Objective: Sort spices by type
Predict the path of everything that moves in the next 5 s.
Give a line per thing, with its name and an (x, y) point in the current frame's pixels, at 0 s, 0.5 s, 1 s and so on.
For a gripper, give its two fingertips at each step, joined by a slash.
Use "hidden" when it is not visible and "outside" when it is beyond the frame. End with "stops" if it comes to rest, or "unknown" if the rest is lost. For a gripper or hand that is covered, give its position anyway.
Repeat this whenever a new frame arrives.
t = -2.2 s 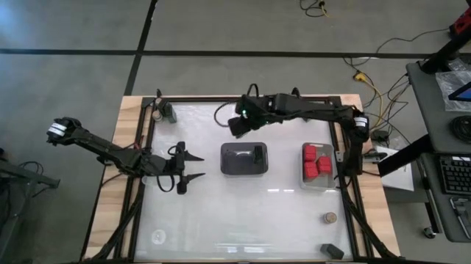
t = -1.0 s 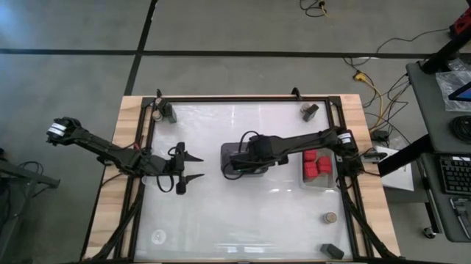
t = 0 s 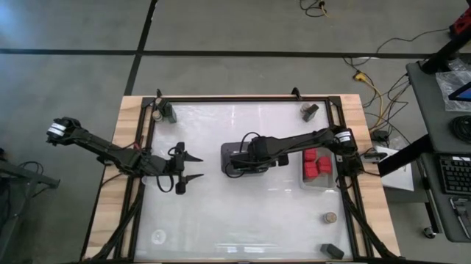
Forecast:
robot's right gripper: (259, 162)/(265, 161) (259, 161)/(265, 161) (257, 160)/(263, 159) (257, 159)/(264, 158) (259, 147)/(270, 145) (287, 113)/(299, 116) (305, 106)/(315, 111) (309, 105)/(319, 111) (309, 109)/(317, 114) (311, 110)/(315, 112) (301, 110)/(306, 112)

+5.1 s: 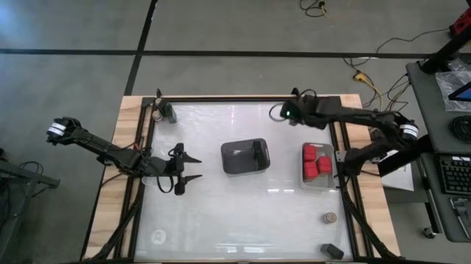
robot's right gripper: (296, 113)/(301, 114) (263, 132)/(268, 132) (235, 144)/(241, 142) (236, 152)/(242, 149) (241, 145)/(247, 144) (246, 146)/(252, 145) (248, 146)/(254, 145) (248, 145)/(255, 144) stops

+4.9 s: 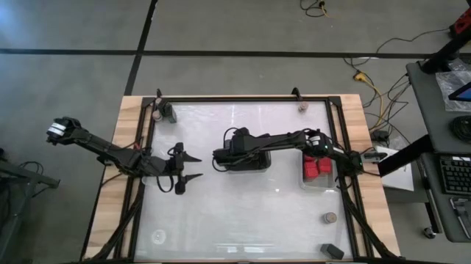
robot's left gripper: (202, 162)/(203, 174) (201, 161)/(202, 174) (202, 162)/(202, 174) (205, 174)/(201, 188) (208, 184)/(203, 197) (210, 184)/(205, 197) (210, 184)/(205, 197) (211, 183)/(207, 197) (215, 190)/(211, 202) (215, 188)/(214, 200) (215, 187)/(214, 199)
robot's right gripper: (246, 146)/(258, 142) (249, 145)/(261, 140) (253, 170)/(263, 161) (288, 233)/(298, 218) (333, 262)/(343, 244) outside/(343, 247) (333, 262)/(342, 246) (336, 260)/(340, 251) (312, 255)/(316, 249) (259, 210)/(264, 206) (250, 178)/(255, 176)

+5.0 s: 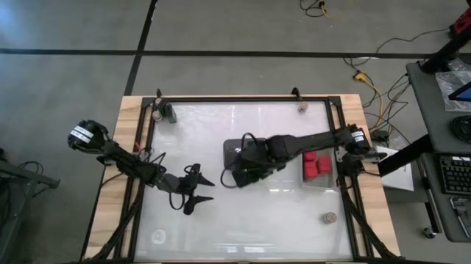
robot's left gripper: (215, 187)/(214, 199) (215, 185)/(214, 197) (216, 185)/(215, 198) (216, 185)/(215, 198) (216, 186)/(215, 198) (216, 187)/(215, 199) (216, 187)/(215, 199) (216, 187)/(215, 199) (217, 176)/(217, 189) (216, 169)/(216, 181) (194, 144)/(199, 154)
robot's right gripper: (250, 178)/(255, 176) (255, 166)/(261, 164) (256, 166)/(262, 164) (256, 165)/(262, 163) (253, 165)/(260, 164) (253, 163)/(261, 161) (240, 162)/(248, 156) (241, 154)/(243, 145) (244, 160)/(244, 148) (245, 158)/(246, 147) (244, 156)/(244, 144)

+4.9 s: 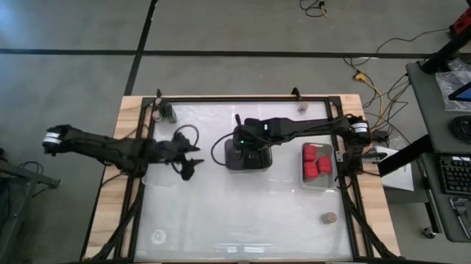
black spice box: (171, 114) hidden hidden (171, 114) (171, 114) (173, 113) hidden (216, 136) hidden hidden hidden
robot's left gripper: (201, 150)/(204, 160) (171, 122)/(180, 127) (162, 111)/(174, 111) (160, 113)/(171, 111) (166, 113)/(177, 111) (170, 110)/(176, 109) (186, 112)/(191, 112) (213, 136)/(218, 138) (228, 150)/(234, 151) (232, 148)/(238, 148) (236, 145)/(242, 145)
robot's right gripper: (242, 154)/(243, 141) (249, 165)/(249, 152) (260, 170)/(260, 155) (264, 181)/(263, 167) (265, 183)/(264, 169) (265, 182)/(264, 170) (268, 185)/(266, 173) (273, 180)/(272, 167) (286, 185)/(284, 172) (293, 198)/(290, 185) (294, 198)/(291, 186)

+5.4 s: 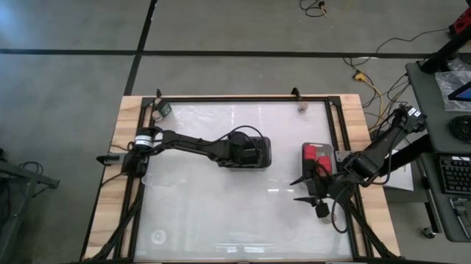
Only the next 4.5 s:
robot's left gripper: (242, 144)/(249, 144) (242, 144)/(249, 144) (243, 147)/(249, 150) (241, 154)/(247, 157) (241, 153)/(247, 156) (224, 137)/(230, 140) (178, 107)/(185, 111) (159, 98)/(169, 101) (160, 96)/(172, 101) (157, 100)/(169, 105)
robot's right gripper: (294, 198)/(290, 186) (294, 198)/(291, 186) (294, 199)/(291, 186) (293, 199)/(290, 186) (292, 199)/(290, 187) (288, 195)/(286, 181) (283, 185)/(283, 168) (280, 175)/(283, 156) (278, 162)/(284, 144) (278, 162)/(285, 144)

